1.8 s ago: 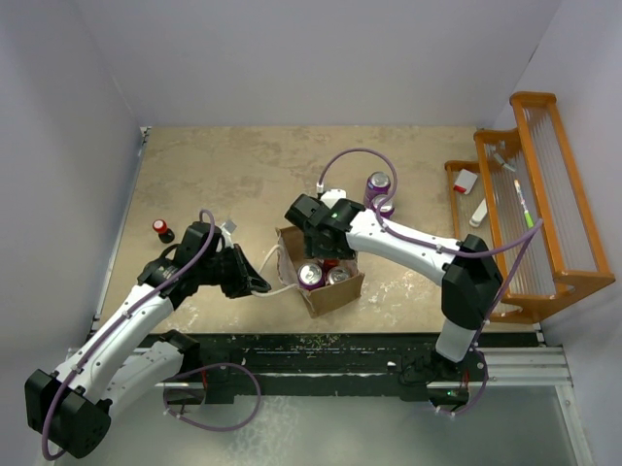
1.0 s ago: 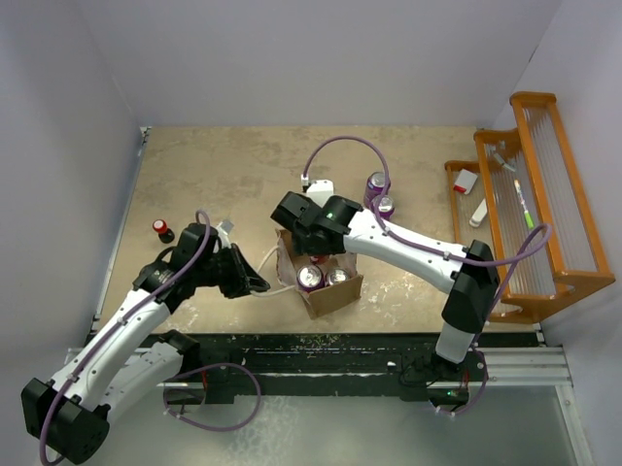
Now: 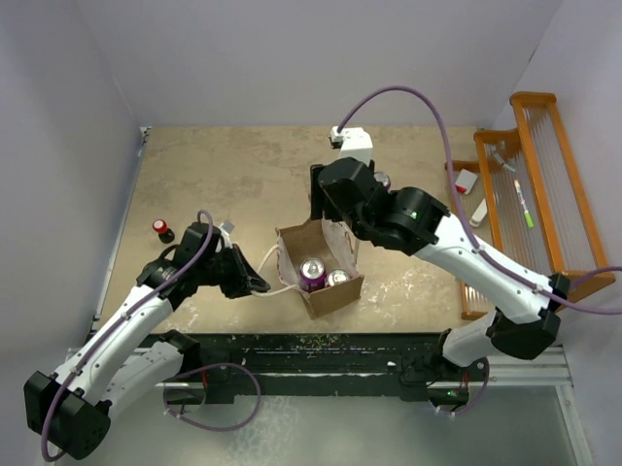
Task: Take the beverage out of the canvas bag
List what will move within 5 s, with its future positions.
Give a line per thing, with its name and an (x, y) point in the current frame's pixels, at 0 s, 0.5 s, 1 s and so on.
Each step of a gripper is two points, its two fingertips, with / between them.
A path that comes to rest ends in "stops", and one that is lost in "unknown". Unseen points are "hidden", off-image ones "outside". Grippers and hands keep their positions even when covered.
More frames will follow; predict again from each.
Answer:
robot's right gripper: (315, 195)/(344, 192) (386, 166)/(415, 170) (389, 235)/(414, 239) (373, 237)/(397, 241) (374, 243)/(397, 246) (372, 239)/(395, 243) (367, 241)/(398, 246) (373, 214)/(408, 218) (314, 217)/(344, 201) (295, 262)/(317, 242) (298, 280)/(318, 263)

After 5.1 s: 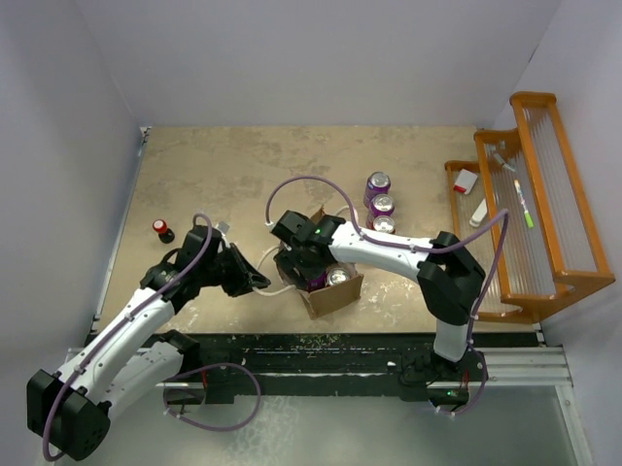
purple soda can: (313, 277) (313, 277) (314, 274) (315, 255) (317, 231) (331, 200) hidden hidden (385, 259) stops
robot's right gripper: (301, 285)/(320, 269) (302, 285)/(320, 270) (303, 280)/(321, 265) (302, 273)/(322, 259) (307, 237)/(329, 226) (341, 197)/(368, 189) (384, 212)/(412, 213) (383, 254)/(409, 256) (376, 261)/(400, 264) stops

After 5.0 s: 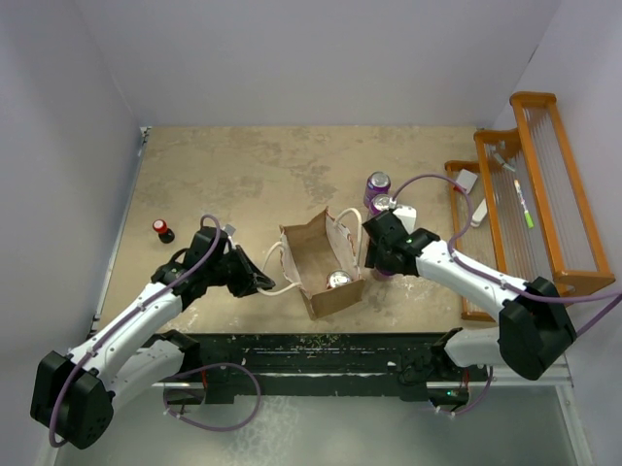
red soda can: (338, 288) (338, 288) (338, 288) (338, 288) (338, 288) (338, 288) (338, 288) hidden (322, 290) (311, 282) (308, 259)
robot's left gripper: (273, 284)/(273, 283) (274, 285)/(274, 285) (276, 287)/(276, 286) (278, 291)/(278, 291) (277, 291)/(278, 291) (276, 293)/(277, 292) (276, 293)/(277, 293) (276, 294)/(276, 294) stops
robot's right gripper: (375, 262)/(398, 266) (372, 261)/(399, 266) (368, 254)/(402, 260) (373, 230)/(408, 234) (323, 223)/(352, 215) (307, 274)/(333, 258) (328, 290)/(352, 272) (327, 295)/(349, 279) (308, 290)/(330, 276) (296, 282)/(320, 270) (296, 251)/(322, 245)

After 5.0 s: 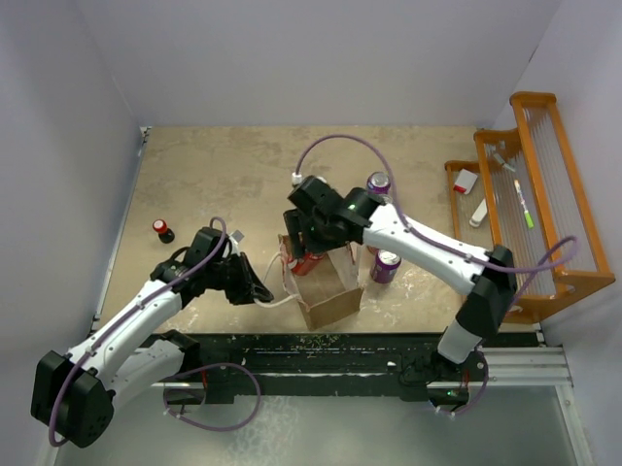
red soda can: (308, 259) (328, 200) hidden (398, 285) (392, 290) (387, 294) stops
robot's left gripper: (272, 297)/(272, 297) (272, 296)/(272, 296) (272, 296)/(273, 295) (273, 295)/(273, 295) (272, 295)/(272, 295) (272, 295)/(272, 295) (268, 298)/(276, 292) (258, 296)/(282, 281) (243, 272)/(272, 262) (222, 214)/(256, 212) (177, 165)/(220, 168)
robot's right gripper: (296, 253)/(321, 246) (343, 192)/(370, 192) (391, 235)/(420, 236) (389, 277)/(417, 279) (379, 285)/(404, 288) (379, 288)/(404, 292) (378, 288)/(403, 292) (373, 285)/(405, 291) (370, 265)/(407, 270) (400, 205)/(443, 210) (439, 179)/(482, 187)

